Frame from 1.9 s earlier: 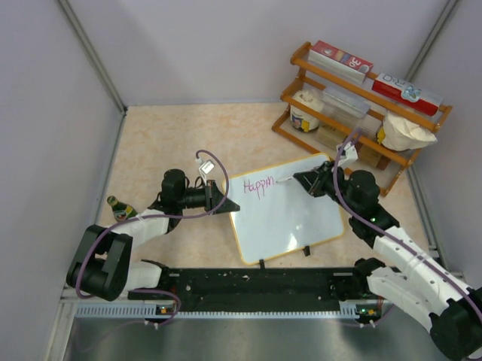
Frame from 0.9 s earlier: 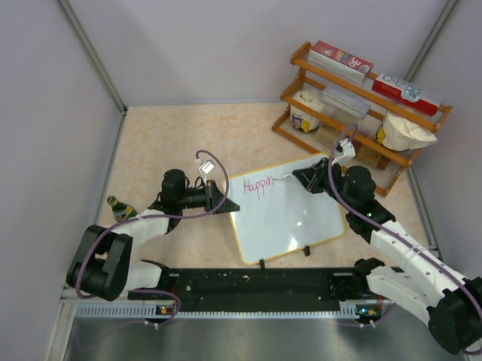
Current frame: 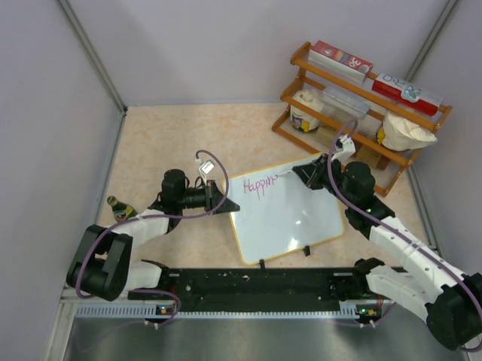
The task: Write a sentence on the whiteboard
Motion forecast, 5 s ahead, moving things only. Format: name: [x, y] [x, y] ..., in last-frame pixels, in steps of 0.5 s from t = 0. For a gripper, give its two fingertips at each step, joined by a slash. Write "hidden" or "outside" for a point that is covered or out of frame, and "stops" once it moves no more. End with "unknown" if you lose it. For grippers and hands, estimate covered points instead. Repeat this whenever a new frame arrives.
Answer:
white marker with magenta ink: [295, 169] [295, 174] [296, 175] [297, 174] [303, 169] [301, 169] [301, 171] [301, 175] [301, 174] [305, 170] [306, 168]
robot's right gripper: [295, 167]/[296, 167] [295, 171]/[297, 171] [296, 173]/[298, 173] [298, 172]/[299, 172] [302, 167]/[304, 167] [301, 166]/[302, 166] [301, 169]/[302, 169] [301, 171]/[303, 171] [298, 173]/[300, 173] [305, 168]/[306, 168] [306, 164]/[308, 165]

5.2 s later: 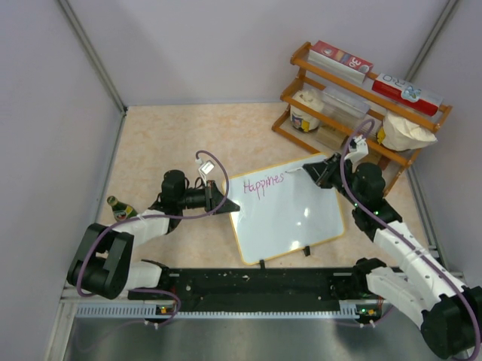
white marker with magenta ink: [306, 167] [306, 171] [307, 173] [305, 175] [307, 174] [308, 175] [312, 177] [315, 172] stops
robot's right gripper: [306, 165]/[307, 165] [306, 168]/[307, 168] [307, 170]/[309, 170] [304, 173]/[306, 173] [307, 171]/[308, 171] [308, 172]/[309, 172] [312, 174]/[313, 174] [316, 169]/[317, 169] [315, 164]/[316, 164] [315, 165]/[317, 165] [315, 171]/[316, 171]

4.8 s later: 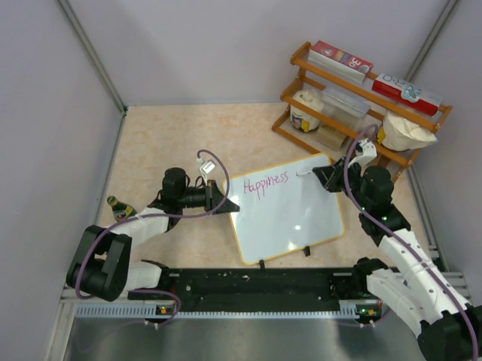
white marker with magenta ink: [316, 170] [315, 172] [315, 160] [315, 161] [317, 162] [318, 165] [317, 168] [317, 170] [317, 168] [318, 165] [320, 169]
robot's right gripper: [315, 168]/[317, 168] [316, 171]/[317, 171] [314, 158]/[315, 159] [315, 159]/[316, 159] [316, 160]/[318, 160] [318, 164]/[319, 164] [318, 167]/[319, 167] [317, 171]/[319, 171] [316, 166]/[318, 166] [318, 163]/[320, 163] [320, 168]/[322, 168]

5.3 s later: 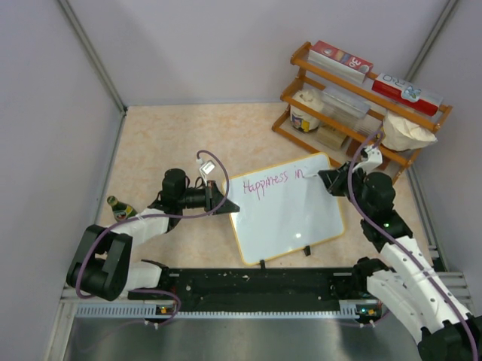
white marker with magenta ink: [322, 173] [316, 171] [293, 183] [270, 200] [262, 203] [263, 202] [266, 201] [269, 199] [268, 199] [266, 201] [268, 206]
robot's right gripper: [321, 171]/[323, 171] [316, 169]/[317, 169] [292, 181]/[293, 180] [268, 199]/[269, 198] [260, 201]/[261, 200] [261, 200]/[262, 200] [265, 199]/[266, 198] [268, 197]/[270, 196] [264, 193]/[265, 192] [265, 198]/[266, 197] [267, 205]/[268, 204]

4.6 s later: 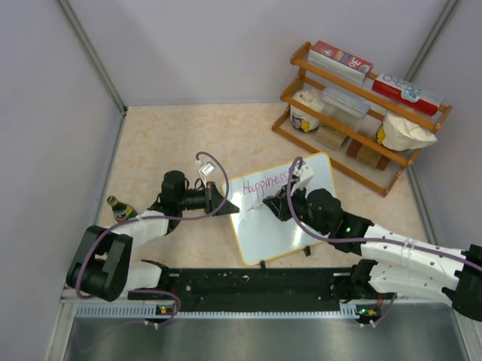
white marker with magenta ink: [266, 201] [269, 206] [271, 205] [272, 194] [272, 192] [273, 196] [273, 197] [274, 198] [274, 195] [277, 200] [280, 202]
robot's right gripper: [265, 199]/[266, 198] [267, 206]/[269, 205] [269, 204]/[271, 203] [272, 189]/[274, 188] [271, 189]/[273, 188] [272, 195]/[273, 195] [274, 203]/[275, 202] [273, 199]/[275, 198] [274, 193]/[275, 192] [276, 197]/[278, 196] [278, 201]/[280, 201]

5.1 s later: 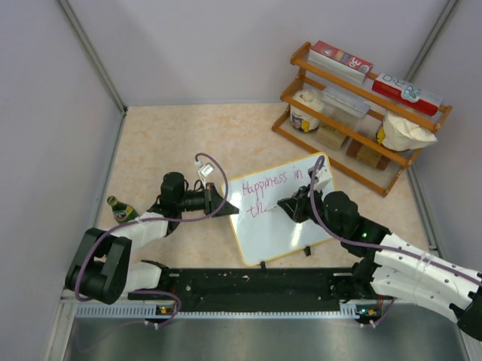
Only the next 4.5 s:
white marker with magenta ink: [281, 202] [280, 200] [279, 198] [280, 196] [279, 195] [279, 198] [281, 202] [283, 201] [286, 195] [295, 187]
robot's right gripper: [280, 200]/[281, 200] [279, 196]/[281, 195] [278, 196]/[280, 196] [281, 194]/[283, 193] [278, 193]/[280, 192] [279, 196]/[280, 196] [281, 200]/[282, 199] [282, 200]/[284, 199] [285, 193]/[287, 193] [297, 181]/[299, 181]

